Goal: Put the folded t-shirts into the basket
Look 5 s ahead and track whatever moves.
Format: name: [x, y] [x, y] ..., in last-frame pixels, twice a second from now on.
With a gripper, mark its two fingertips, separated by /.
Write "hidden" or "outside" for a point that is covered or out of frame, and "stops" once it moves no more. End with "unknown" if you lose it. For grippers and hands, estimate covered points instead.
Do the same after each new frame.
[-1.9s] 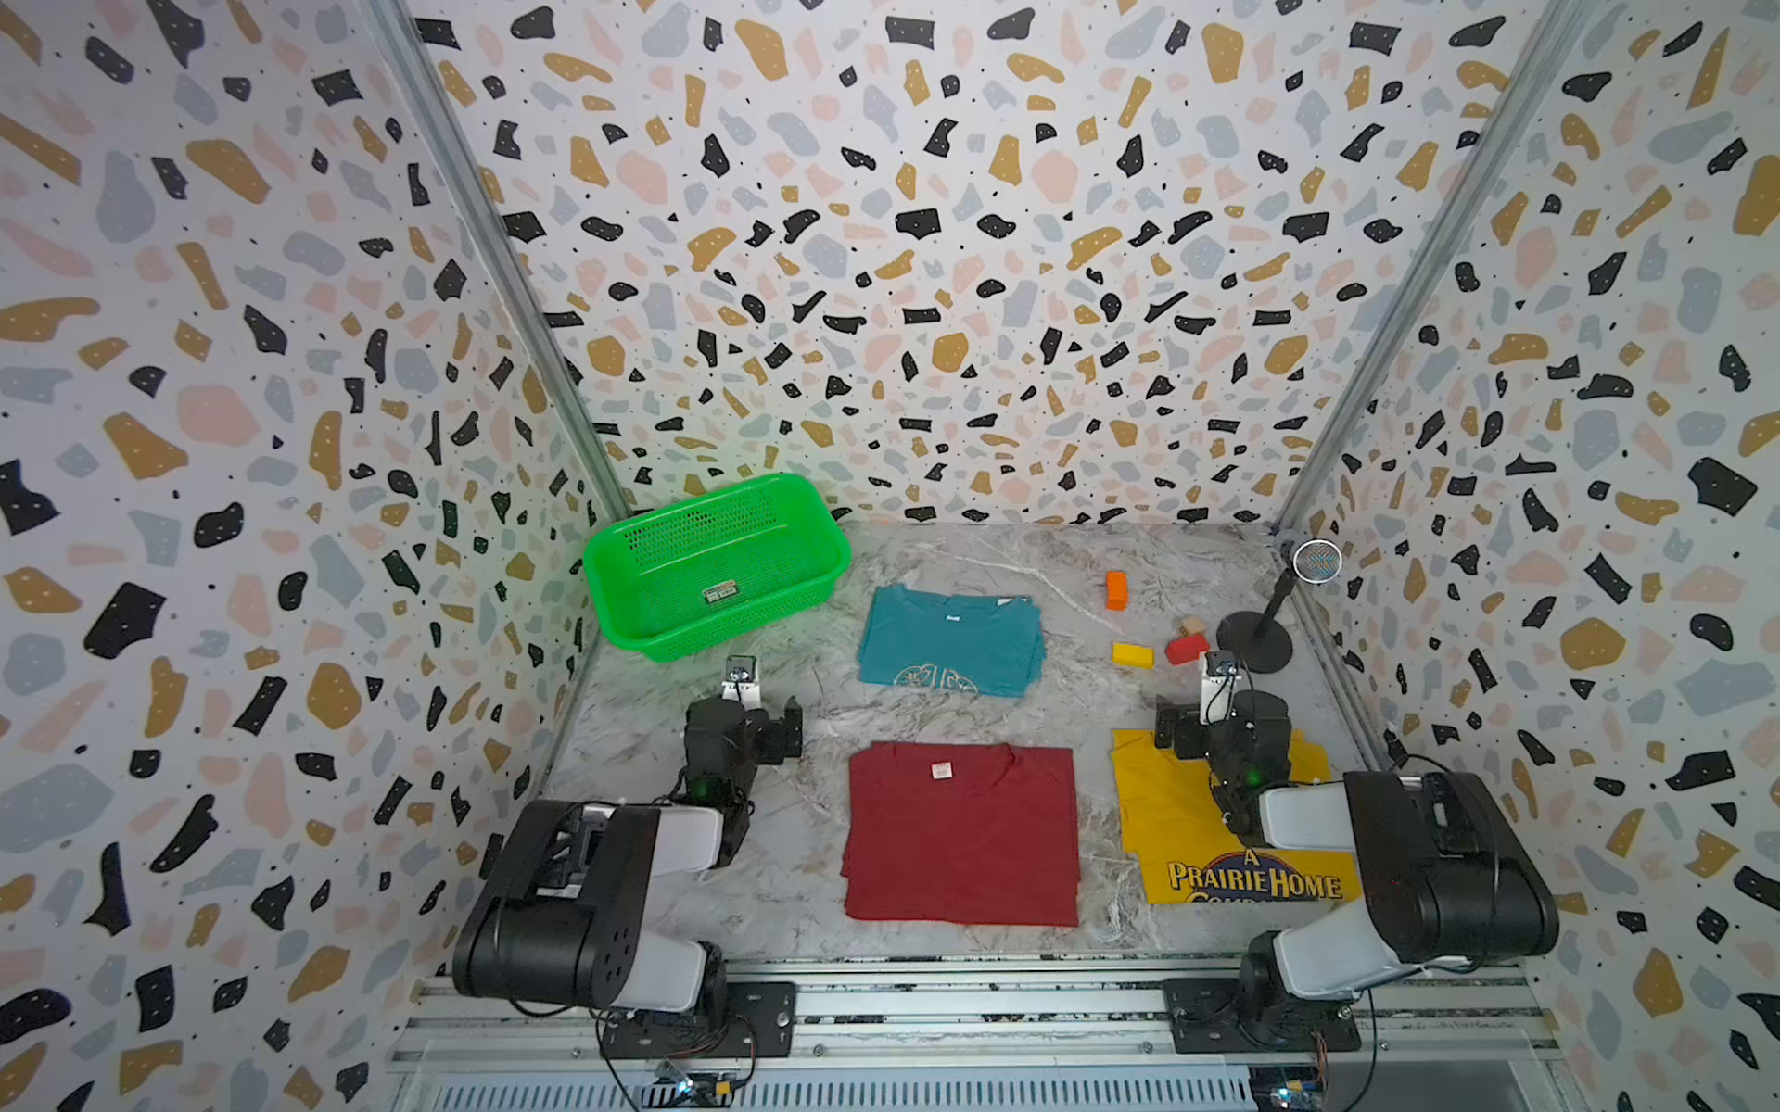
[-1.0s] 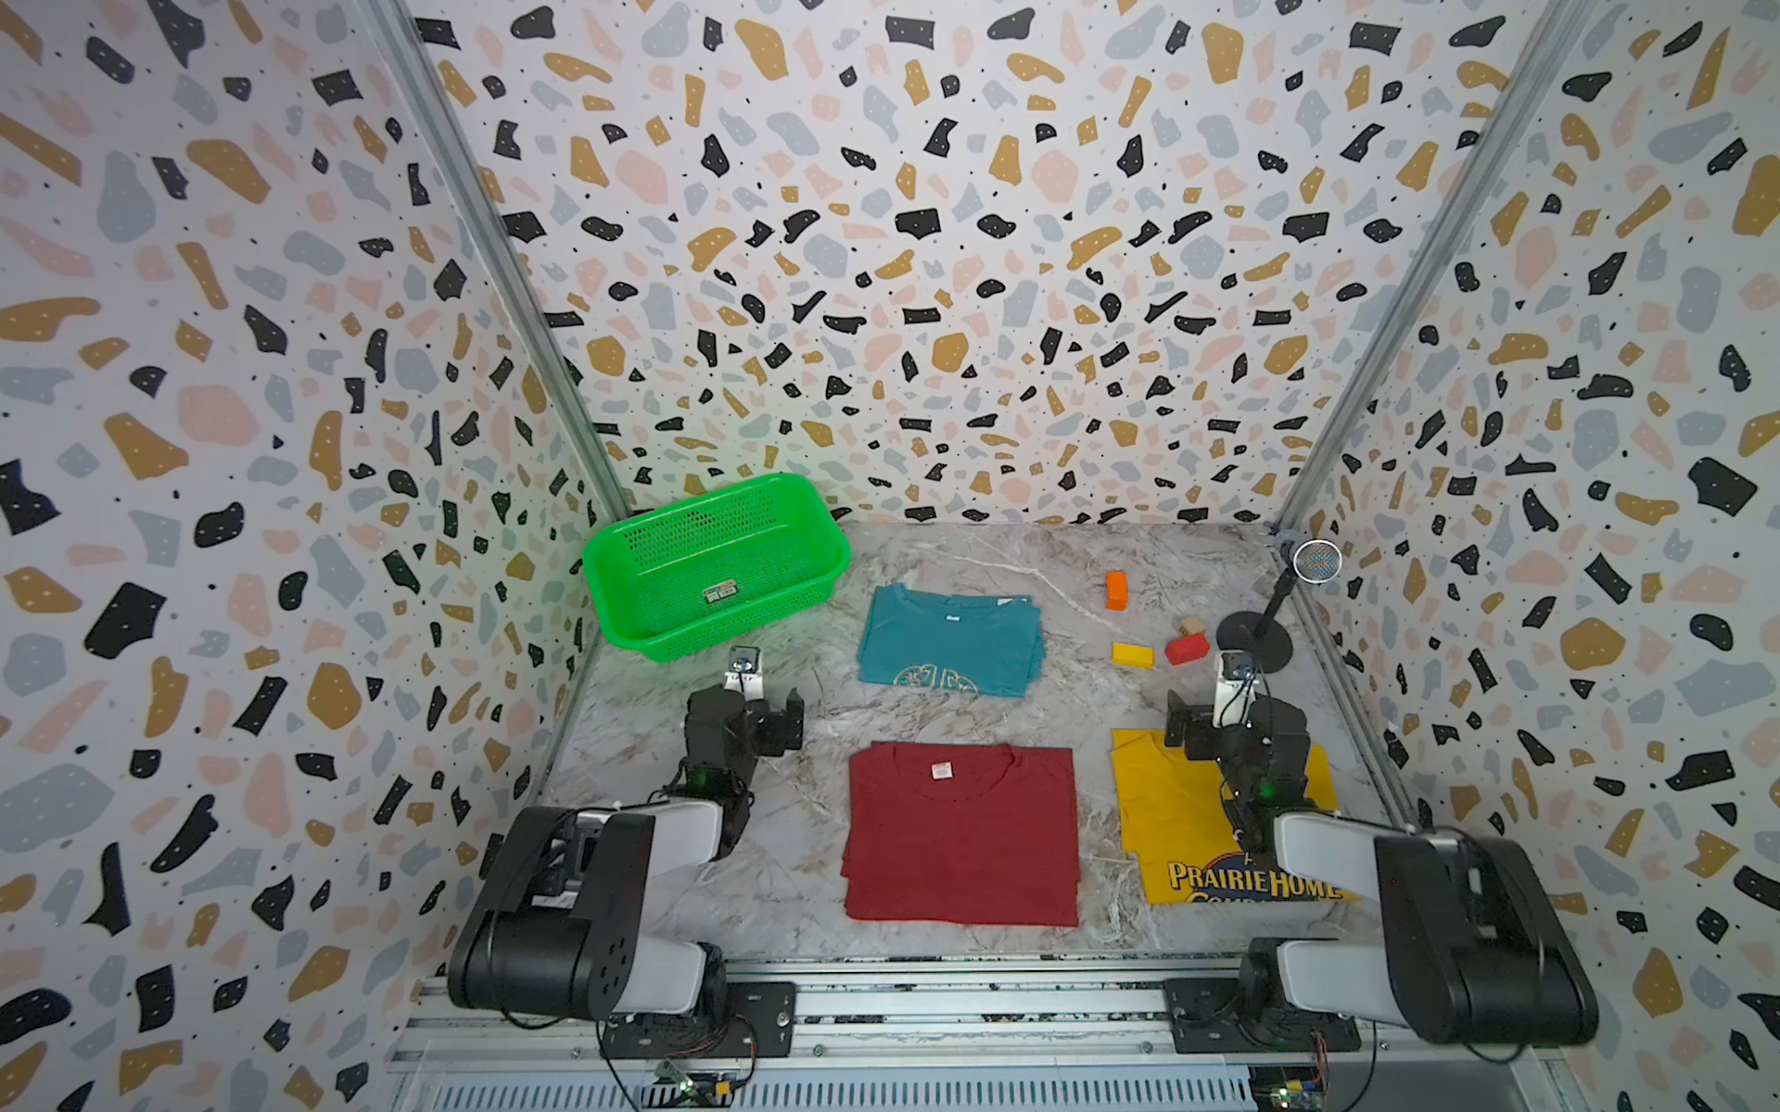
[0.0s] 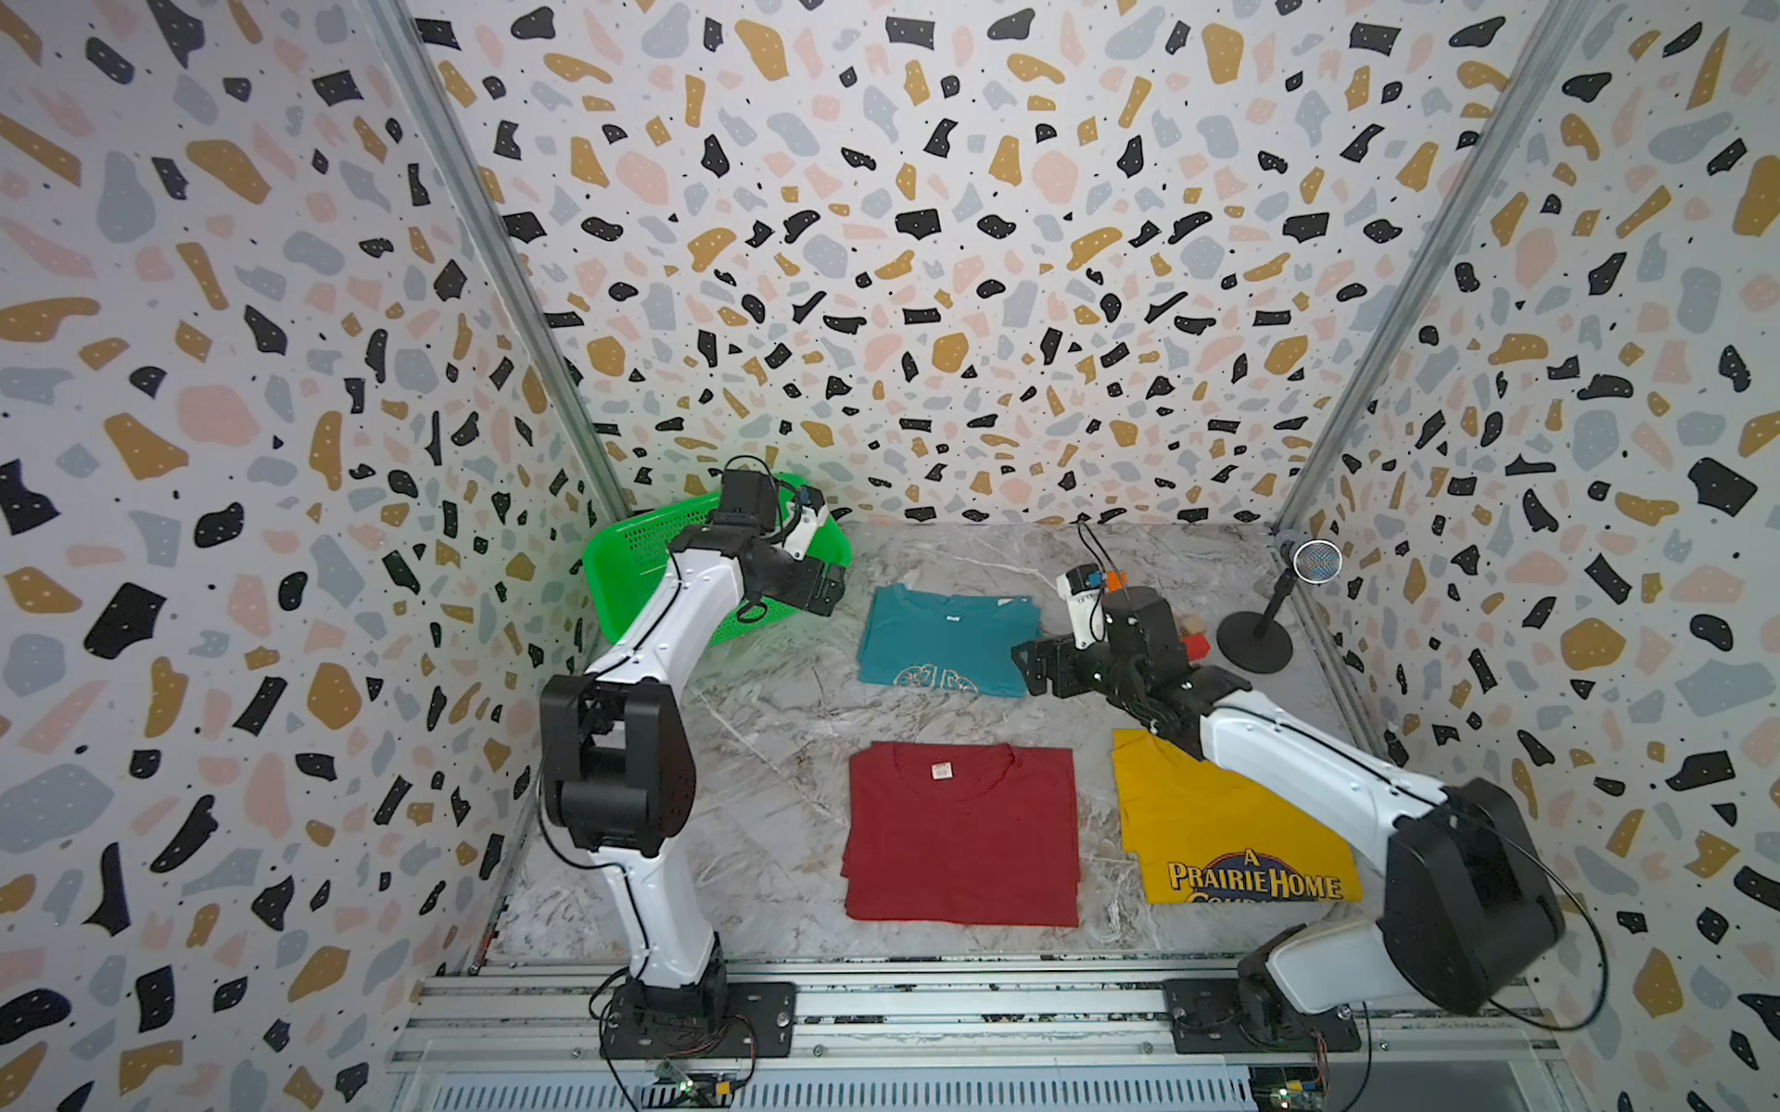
green plastic basket: [718, 564] [718, 564] [718, 565] [724, 571] [743, 591] [753, 608] stops
folded teal t-shirt: [951, 642] [951, 642] [951, 642] [952, 643] [957, 650] [962, 653] [965, 653] [966, 654] [968, 656] [991, 663] [1010, 661]
left gripper: [845, 575]/[832, 614] [845, 550]/[832, 589] [850, 554]/[838, 590] [858, 598]/[844, 622] [862, 643]/[850, 661] [863, 680]/[849, 693] [862, 680]/[844, 689] [874, 639]/[844, 652] [904, 623]/[868, 634] [934, 641]/[902, 648] [951, 643]/[922, 649]
right gripper: [1012, 651]/[1032, 692] [1010, 587]/[1012, 628] [1034, 593]/[1026, 623] [1033, 611]/[1025, 625] [1037, 624]/[1031, 634] [1037, 619]/[1031, 627] [1032, 607]/[1026, 615] [1033, 613]/[1027, 622] [1035, 617]/[1029, 625] [1053, 619]/[1050, 628] [1068, 618]/[1064, 627]

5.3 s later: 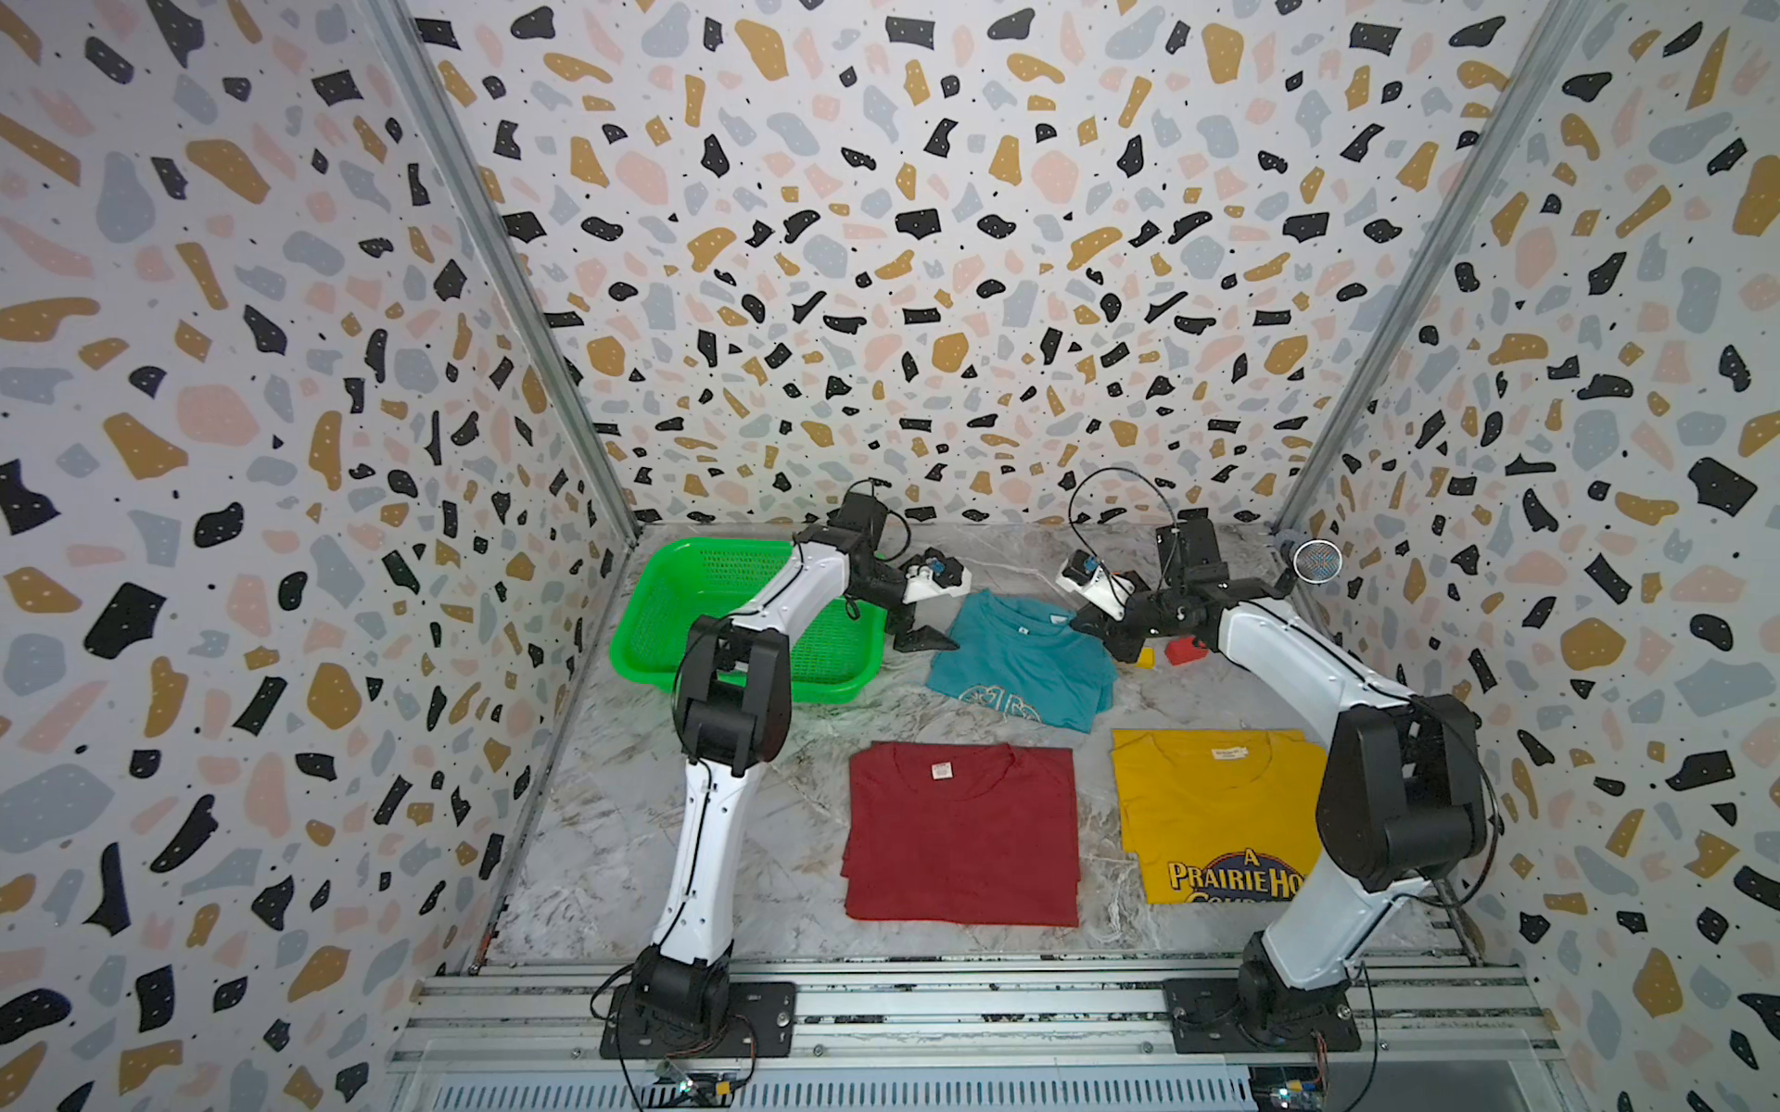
left gripper: [960, 642]/[932, 648] [974, 627]/[949, 644] [985, 608]/[963, 643] [985, 601]/[966, 646] [984, 595]/[978, 615] [995, 606]/[1000, 625] [990, 618]/[992, 635] [985, 631]/[985, 645] [977, 646]/[973, 660] [973, 656]/[965, 670] [970, 583]/[974, 619]
right gripper: [1076, 617]/[1071, 625] [1057, 642]/[1056, 653] [1037, 646]/[1038, 659] [1059, 605]/[1053, 614] [1101, 610]/[1095, 618] [1099, 625]/[1093, 634] [1099, 625]/[1093, 634] [1099, 625]/[1093, 634] [1101, 627]/[1096, 636] stops

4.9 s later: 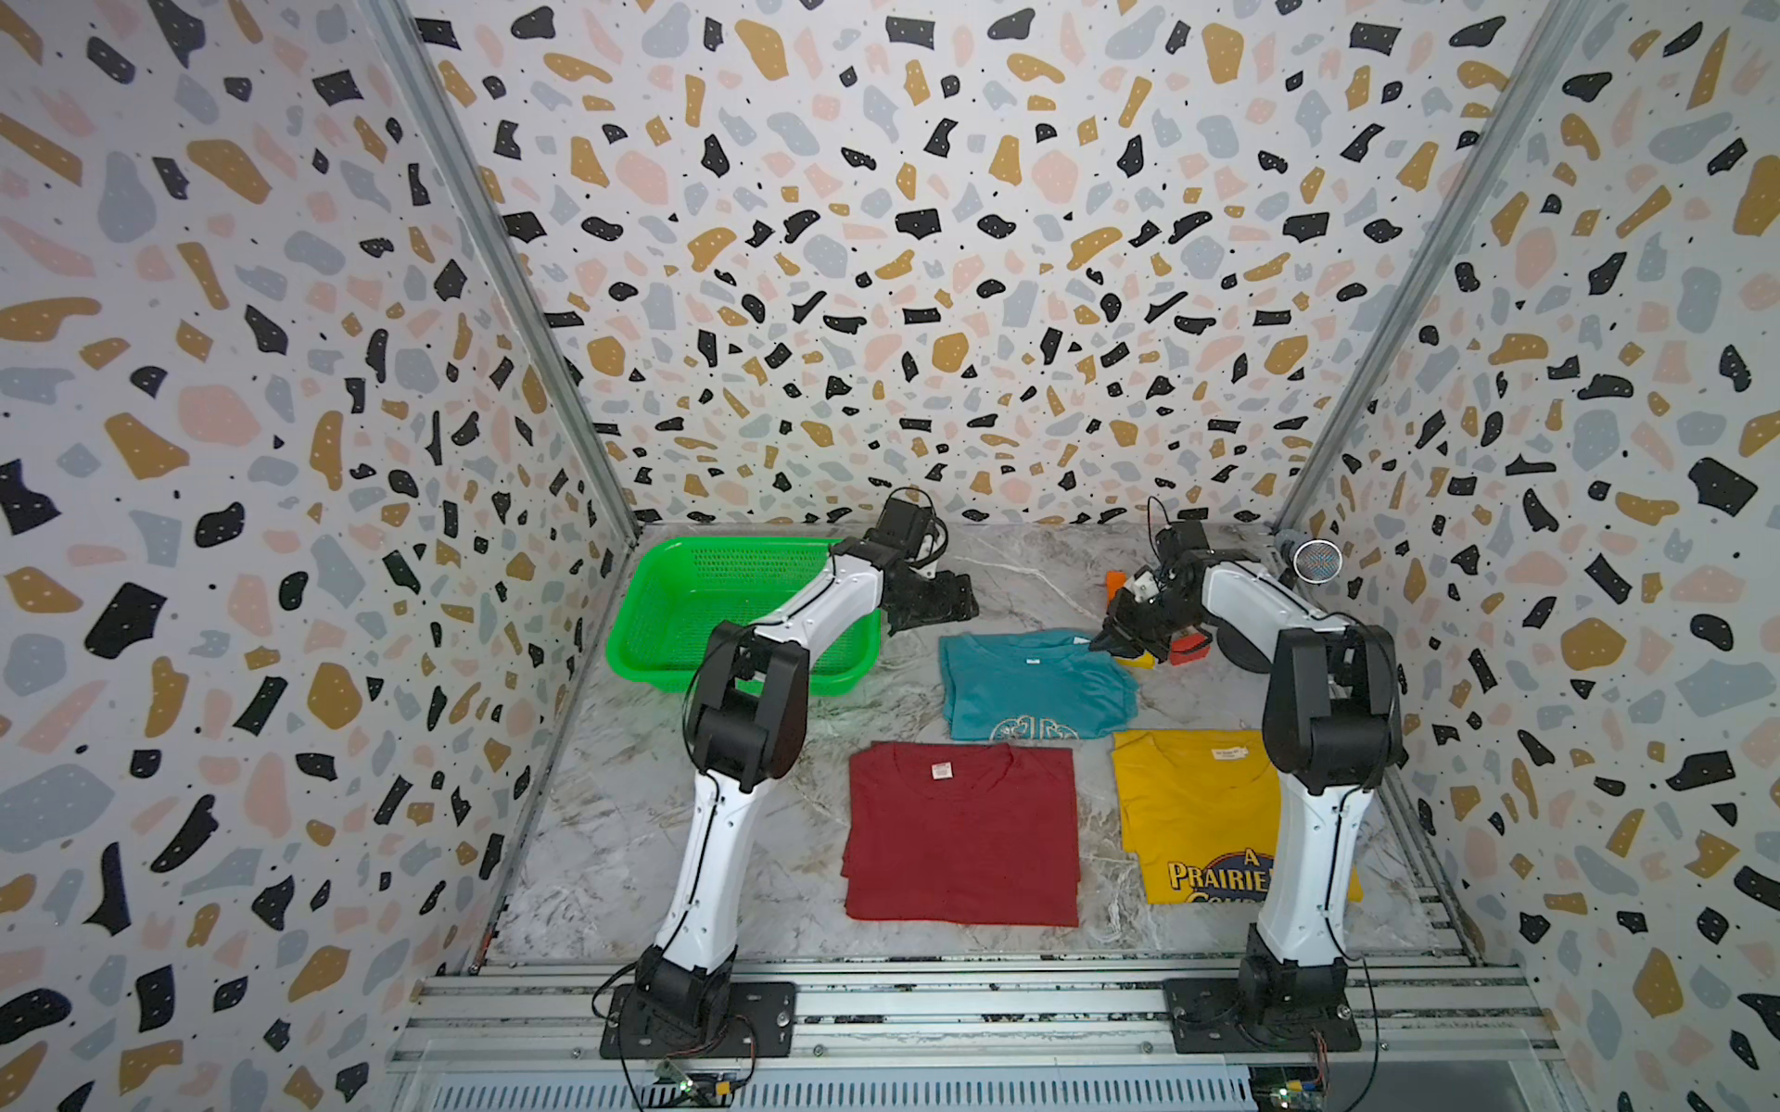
folded teal t-shirt: [1035, 684] [1035, 684] [1035, 684] [1037, 684] [1046, 662] [977, 594] [856, 588] [783, 598] [757, 602] [740, 608] [754, 620]
left gripper: [971, 578]/[976, 614] [965, 600]/[968, 637] [965, 628]/[965, 648] [960, 645]/[957, 653] [968, 617]/[965, 625] [898, 565]/[895, 575] [764, 563]/[762, 574] [693, 568]/[690, 578] [671, 564]/[668, 574] [655, 569]/[653, 577] [665, 603]/[662, 612]
right gripper: [1093, 639]/[1090, 648] [1093, 637]/[1090, 645] [1093, 634]/[1087, 642] [1093, 634]/[1087, 642] [1096, 598]/[1090, 606] [1047, 542]/[1045, 550] [937, 527]/[934, 535] [866, 543]/[863, 552] [834, 564]/[832, 573] [810, 580]/[807, 588] [812, 573]/[809, 581]

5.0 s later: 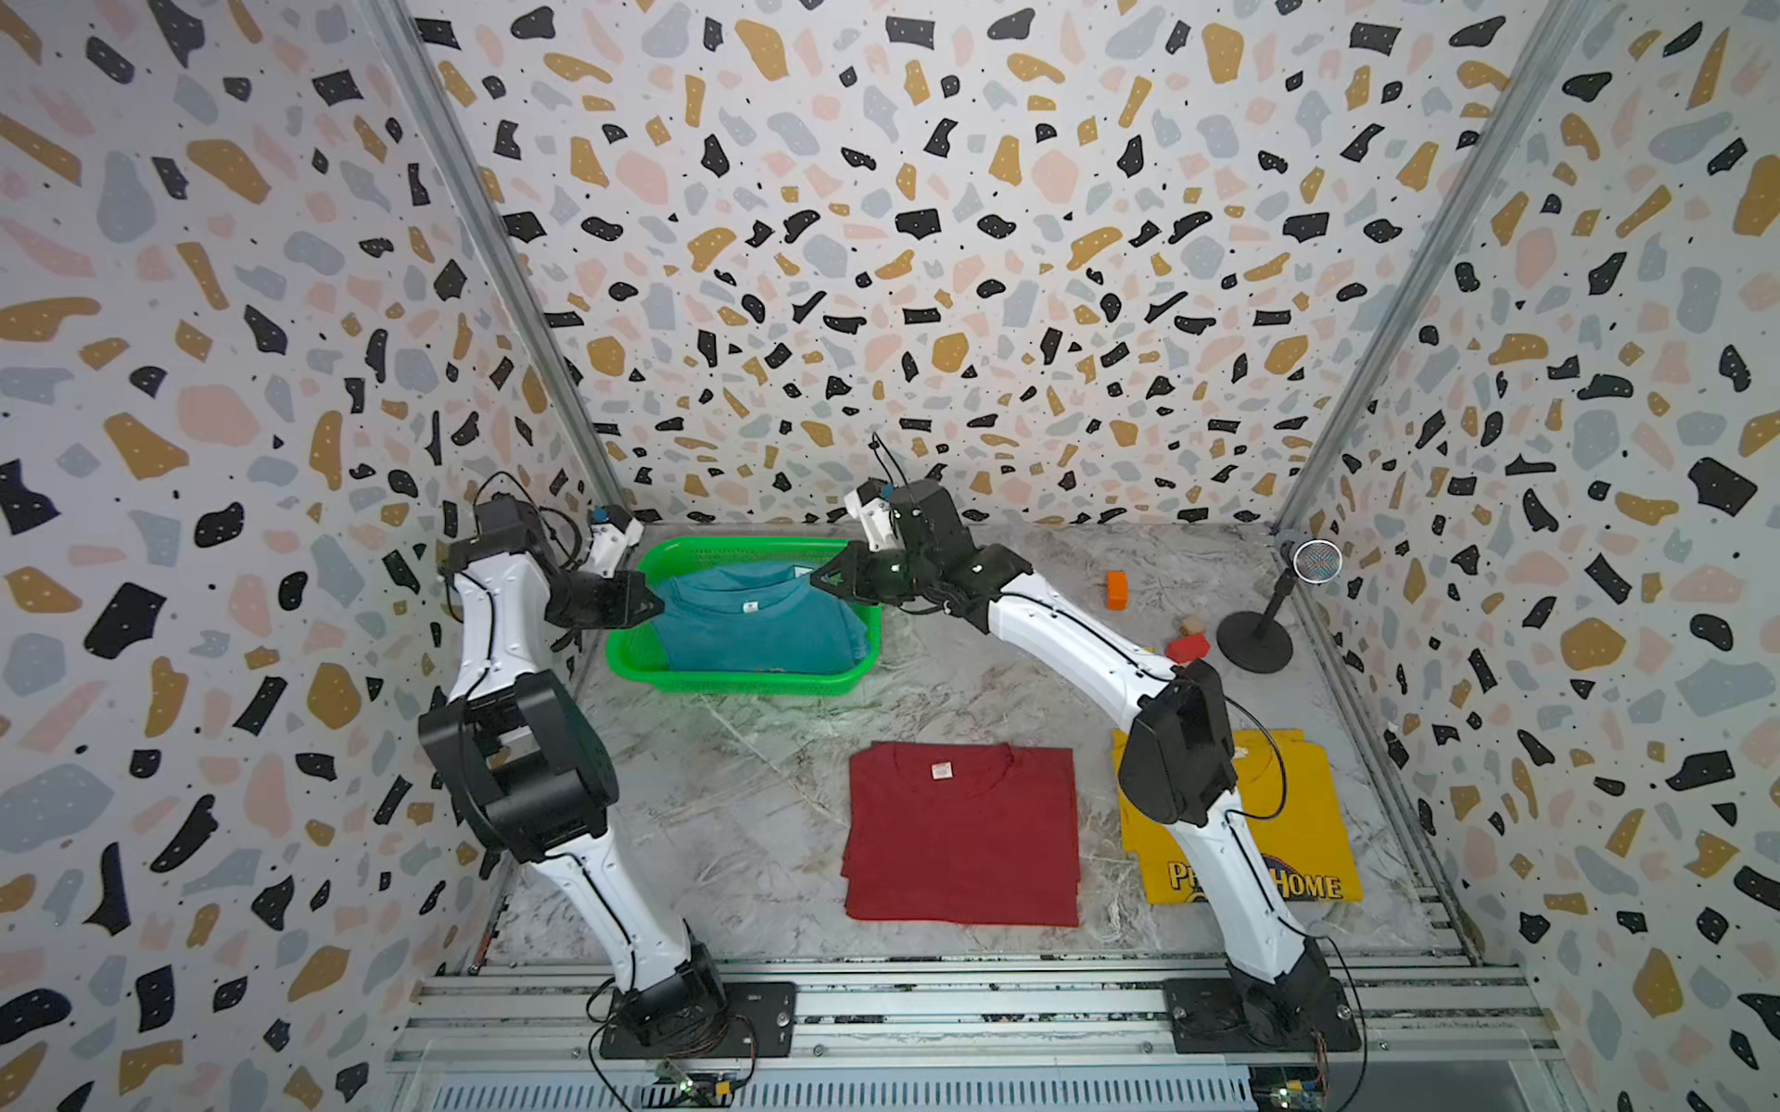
green plastic basket: [745, 612] [745, 612] [745, 612] [745, 612] [745, 612] [745, 612] [781, 620] [877, 629] [945, 634] [951, 632] [958, 617]
folded teal t-shirt: [754, 620] [754, 623] [754, 631] [768, 628] [770, 631] [770, 631] [802, 638] [889, 646] [951, 651] [956, 648] [965, 634]
left gripper: [665, 603]/[662, 612] [662, 598]/[659, 606] [665, 609]/[662, 617] [687, 587]/[681, 603] [657, 554]/[654, 592] [646, 581]/[644, 623] [654, 594]/[651, 640] [752, 612]/[744, 652] [842, 610]/[830, 643] [877, 573]/[863, 607] [889, 550]/[875, 584]
right gripper: [812, 573]/[809, 581] [815, 584]/[812, 592] [823, 614]/[820, 623] [832, 584]/[837, 600] [859, 563]/[860, 598] [856, 592]/[860, 633] [885, 614]/[891, 656] [977, 616]/[982, 656] [1044, 613]/[1049, 653] stops

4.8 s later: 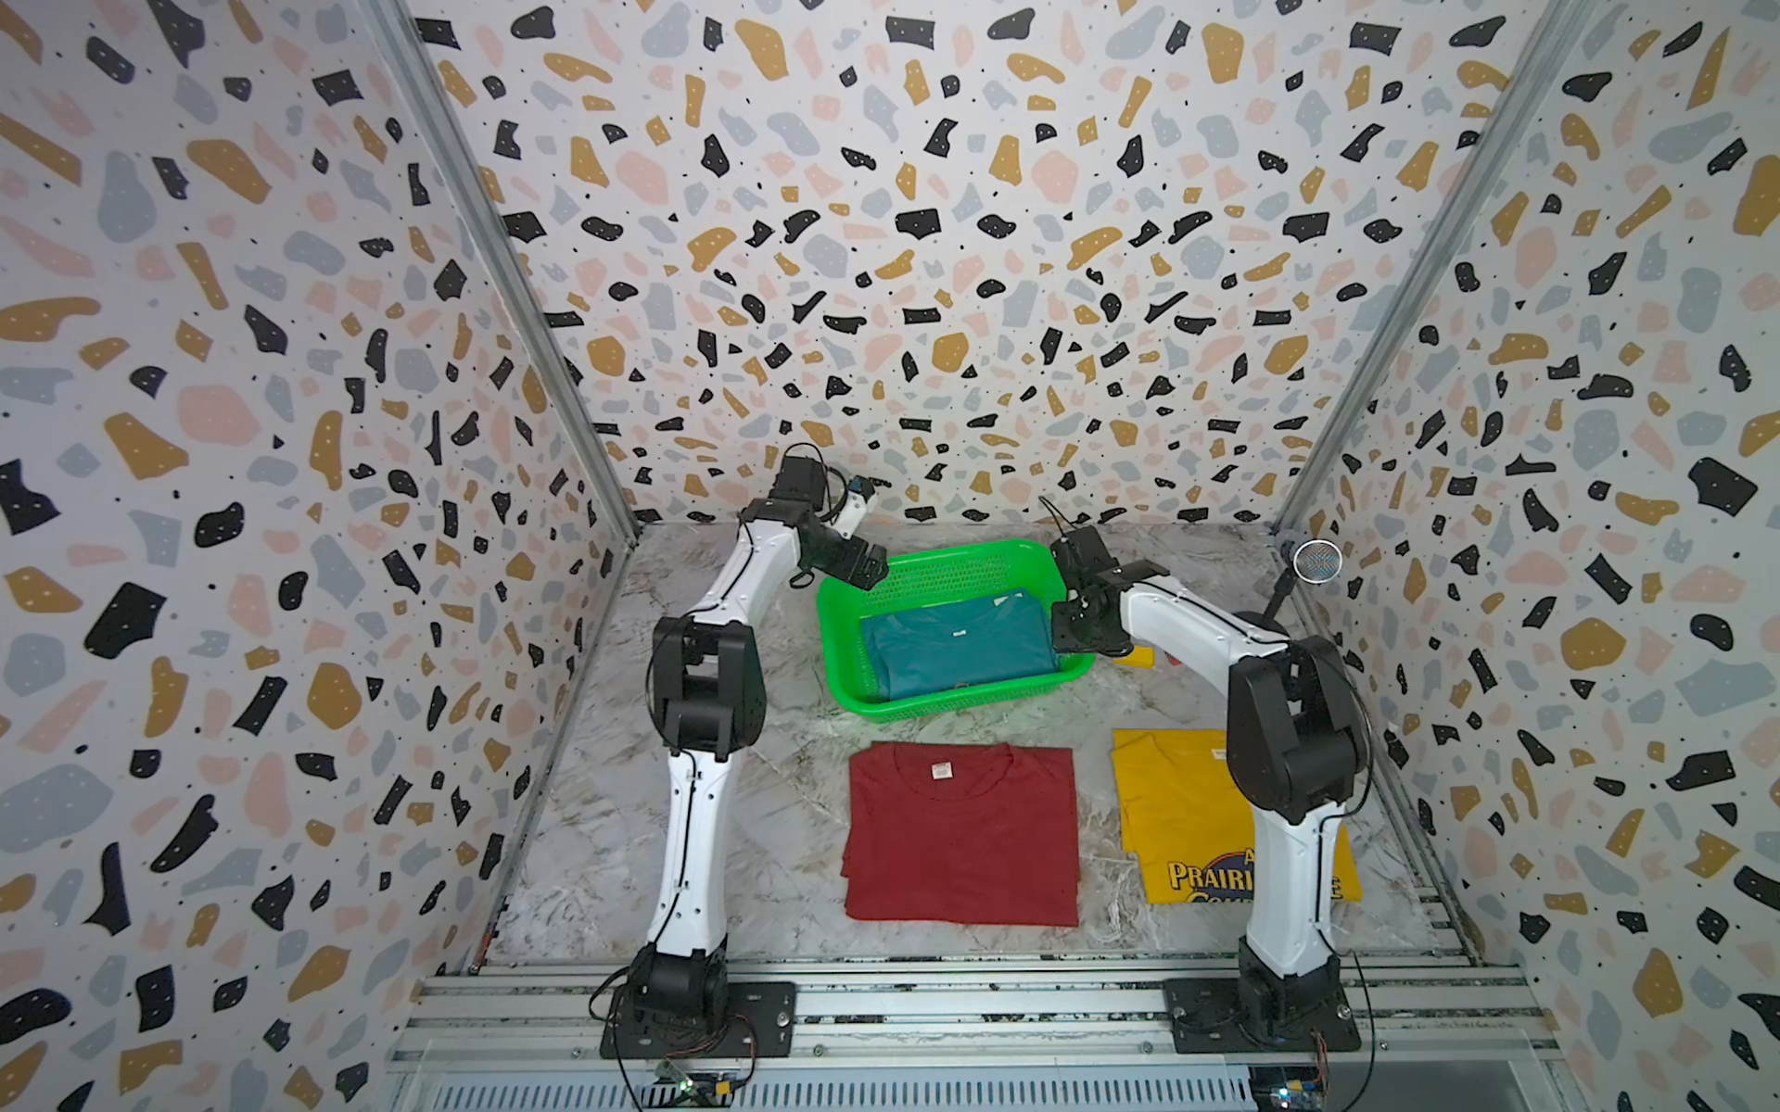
left gripper: [887, 553]/[873, 587] [886, 552]/[871, 585] [862, 573]/[845, 608] [832, 600]/[815, 641] [806, 670]/[776, 702] [834, 744]/[804, 767] [860, 789]/[832, 806] [863, 785]/[836, 802] [868, 776]/[844, 795] stops
right gripper: [1051, 606]/[1057, 651] [1058, 603]/[1060, 647] [1063, 600]/[1064, 644] [1074, 606]/[1077, 649] [1115, 636]/[1120, 685] [1093, 696]/[1089, 738] [1069, 733]/[1058, 766] [1061, 743]/[1051, 762] stops

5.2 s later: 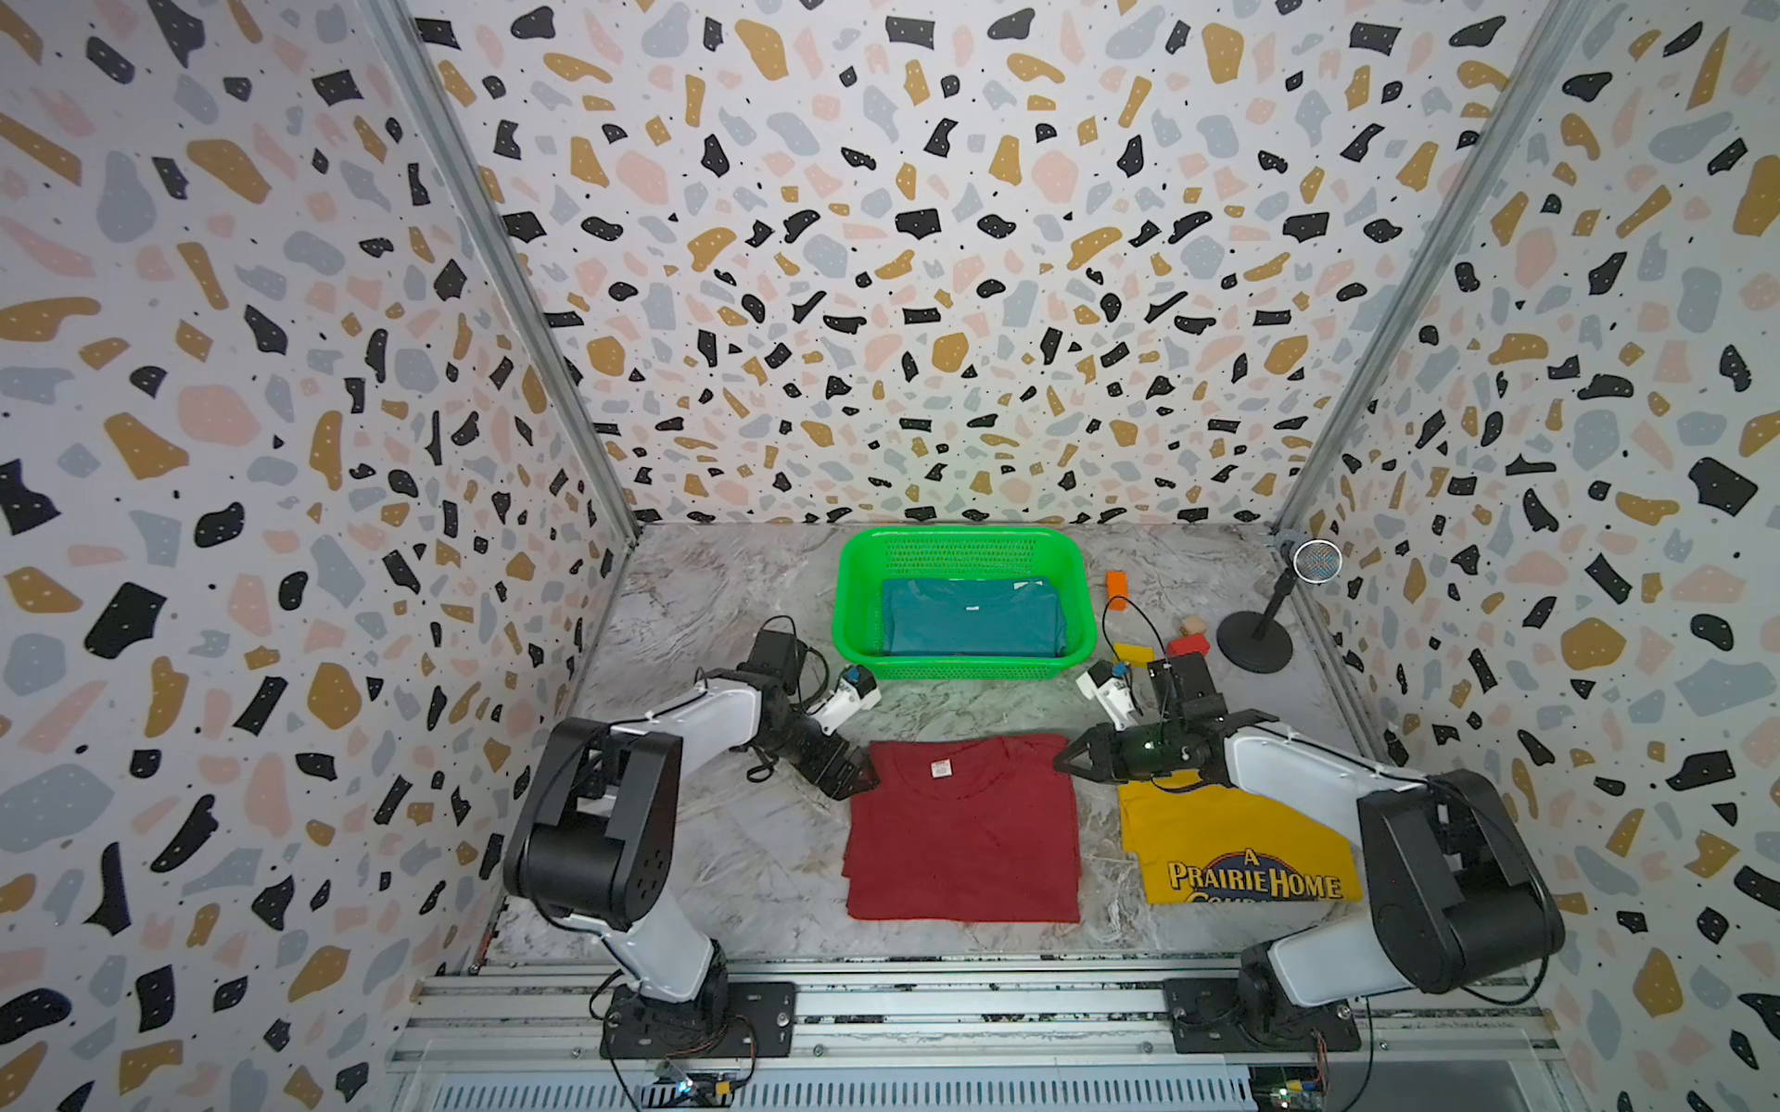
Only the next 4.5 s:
folded red t-shirt: [962, 828] [962, 826] [964, 811] [966, 792] [965, 734] [957, 614] [960, 606] stops
left gripper: [876, 778]/[854, 795] [885, 767]/[868, 779] [885, 749]/[871, 759] [883, 729]/[873, 738] [877, 675]/[869, 683] [865, 570]/[857, 578] [879, 539]/[871, 548] [886, 549]/[878, 557] [893, 567]/[884, 578] [897, 571]/[883, 587]
right gripper: [1060, 756]/[1054, 764] [1055, 754]/[1050, 762] [1055, 739]/[1049, 748] [1056, 722]/[1051, 730] [1057, 670]/[1052, 679] [1057, 567]/[1054, 575] [1057, 553]/[1054, 562] [1055, 559]/[1052, 568] stops

